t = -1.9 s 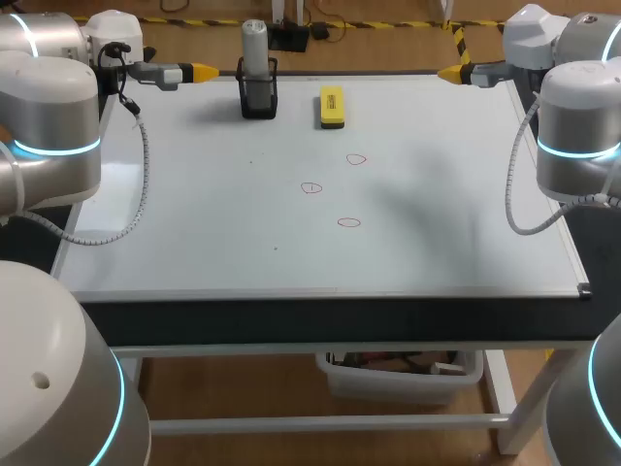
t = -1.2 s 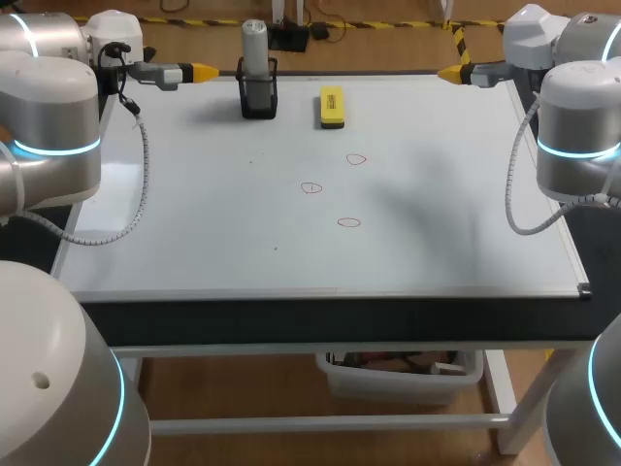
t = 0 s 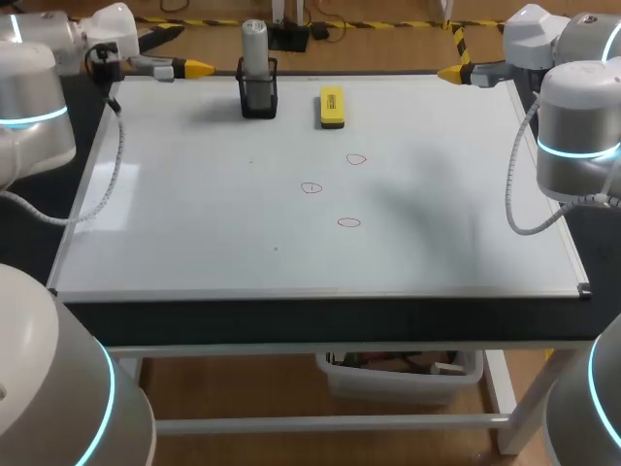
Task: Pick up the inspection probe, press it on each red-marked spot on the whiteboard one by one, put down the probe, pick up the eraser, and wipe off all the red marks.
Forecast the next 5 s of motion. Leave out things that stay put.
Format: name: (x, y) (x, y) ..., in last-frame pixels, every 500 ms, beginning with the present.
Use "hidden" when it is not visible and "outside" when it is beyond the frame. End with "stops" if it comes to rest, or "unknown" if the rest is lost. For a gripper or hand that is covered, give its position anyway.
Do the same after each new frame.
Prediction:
grey cylindrical inspection probe: (256, 66) (256, 66) (256, 66) (256, 66) (256, 66) (256, 65) (255, 60) (251, 44) (248, 26) (225, 24) (188, 32)
robot's left gripper: (197, 46) (216, 38) (247, 40) (263, 44) (268, 46) (270, 46) (269, 41) (265, 25) (261, 4) outside outside

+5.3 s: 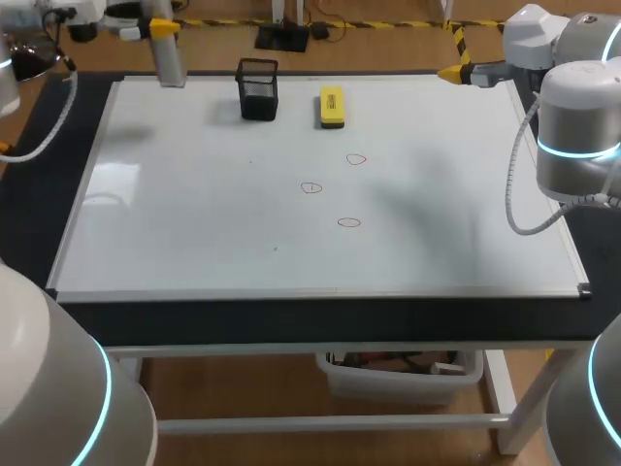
grey cylindrical inspection probe: (166, 37) (151, 56) (149, 63) stops
robot's left gripper: (174, 13) (161, 36) (161, 40) stops
robot's right gripper: (471, 51) (471, 51) (471, 50) (462, 46) (427, 36) (405, 50) (401, 49) (399, 50) (363, 67) (340, 87) (338, 97)

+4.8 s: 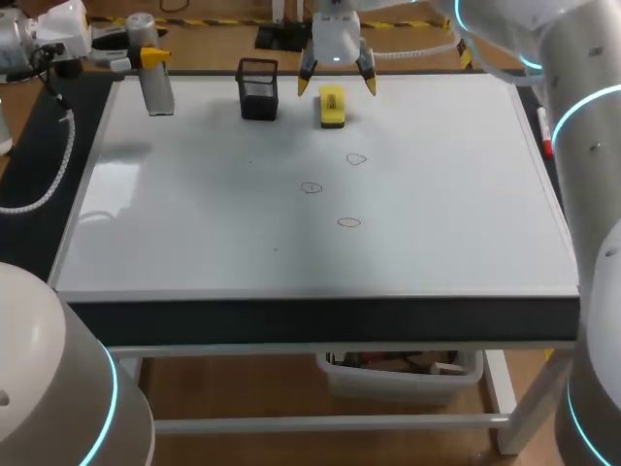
yellow whiteboard eraser: (332, 107) (332, 107) (332, 107) (332, 107) (332, 107) (349, 104) (371, 100) (393, 97) (419, 100) (446, 105) (464, 109)
robot's right gripper: (339, 92) (335, 97) (339, 103) (336, 101) (337, 101) (341, 99) (355, 86) (393, 93) (425, 95) (452, 102) (476, 108)

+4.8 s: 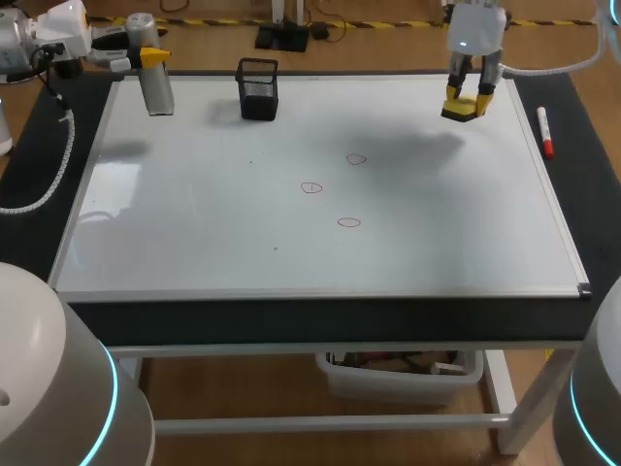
grey cylindrical inspection probe: (150, 64) (150, 64) (150, 64) (150, 64) (150, 64) (195, 72) (247, 86) (268, 100) (285, 111) (287, 115) (294, 128)
robot's left gripper: (161, 41) (161, 41) (161, 41) (161, 41) (161, 41) (205, 50) (259, 64) (286, 84) (299, 92) (299, 94) (309, 110)
robot's right gripper: (469, 106) (481, 111) stops

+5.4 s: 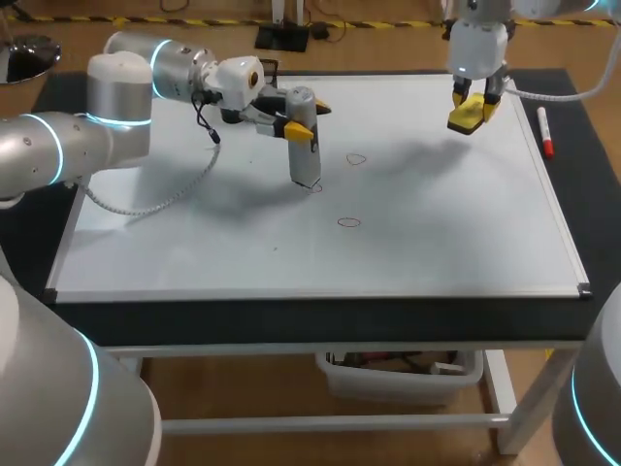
grey cylindrical inspection probe: (303, 137) (307, 145) (308, 144) (308, 144) (302, 132) (264, 108) (228, 97) (204, 97) (180, 97) stops
yellow whiteboard eraser: (471, 114) (471, 114) (471, 114) (471, 114) (471, 114) (471, 114) (468, 113) (463, 113) (459, 113) (402, 136) (346, 160)
robot's left gripper: (317, 119) (320, 126) (322, 126) (323, 126) (323, 116) (279, 87) (224, 73) (194, 76) stops
robot's right gripper: (476, 111) (476, 111) (476, 111) (476, 111) (476, 111) (476, 111) (476, 111) (476, 111) (467, 110) (404, 123) (344, 155)

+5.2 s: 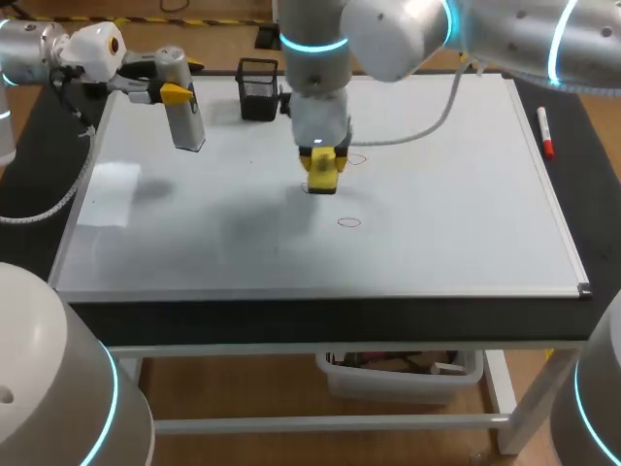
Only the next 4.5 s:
yellow whiteboard eraser: (323, 169) (316, 176) (310, 184) (303, 191) (313, 190) (323, 190) (331, 181) (348, 161) (408, 148) (461, 142)
robot's right gripper: (328, 165) (309, 183) (304, 185) (304, 190) (309, 192) (325, 188) (333, 186) (345, 153) (411, 138) (471, 138)

